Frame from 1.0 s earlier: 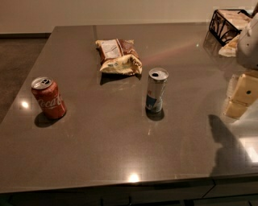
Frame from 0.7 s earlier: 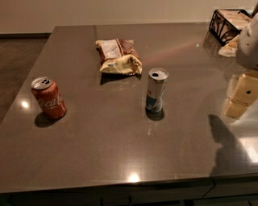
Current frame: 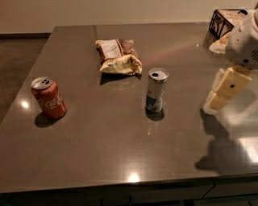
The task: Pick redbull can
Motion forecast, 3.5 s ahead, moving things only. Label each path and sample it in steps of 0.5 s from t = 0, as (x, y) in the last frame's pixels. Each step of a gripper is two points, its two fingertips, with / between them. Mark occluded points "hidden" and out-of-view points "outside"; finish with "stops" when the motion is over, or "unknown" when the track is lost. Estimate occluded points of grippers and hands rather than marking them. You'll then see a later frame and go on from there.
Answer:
Red Bull can: (156, 90) (156, 90) (156, 90) (156, 90) (156, 90) (157, 86) (161, 75) (165, 63)
robot gripper: (207, 111)/(210, 48) (179, 106)/(188, 49) (167, 105)/(176, 53) (159, 103)/(168, 57) (155, 97)/(161, 62) (153, 88)/(157, 62) (157, 75)/(161, 50) (161, 61)/(165, 38)

